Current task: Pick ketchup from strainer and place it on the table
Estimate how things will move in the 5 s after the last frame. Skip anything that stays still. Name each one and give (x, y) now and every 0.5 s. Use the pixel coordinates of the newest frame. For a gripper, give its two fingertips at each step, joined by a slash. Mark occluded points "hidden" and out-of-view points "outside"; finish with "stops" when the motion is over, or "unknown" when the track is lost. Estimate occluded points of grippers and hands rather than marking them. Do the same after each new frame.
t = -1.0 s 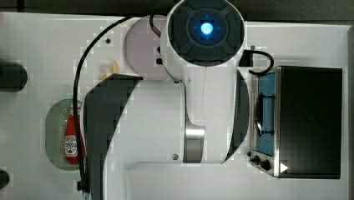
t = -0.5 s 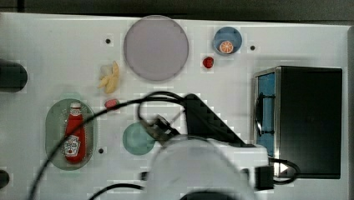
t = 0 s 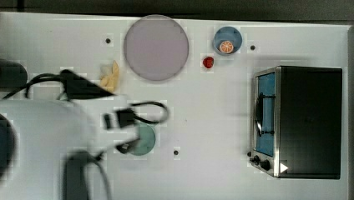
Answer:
red ketchup bottle: hidden (75, 134) (75, 134) (75, 134) (75, 134) (73, 132) (74, 131) (105, 110) (150, 83) (186, 93) (218, 108)
gripper: (126, 133)/(91, 114) (75, 140)/(43, 135) (64, 136)/(34, 135) (76, 138)/(50, 136) (85, 148)/(62, 146) (78, 144)/(61, 142) (78, 147)/(60, 143) (68, 132)/(46, 128) (144, 100)/(124, 93) (222, 118)/(206, 107) (210, 120)/(195, 112)

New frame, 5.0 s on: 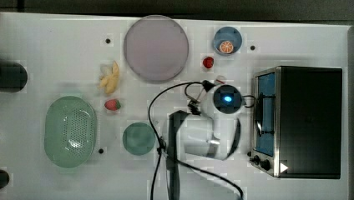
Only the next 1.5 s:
gripper: (212, 120)/(197, 112) (197, 125)/(179, 117) (200, 123)/(177, 114) (213, 96)/(183, 78)

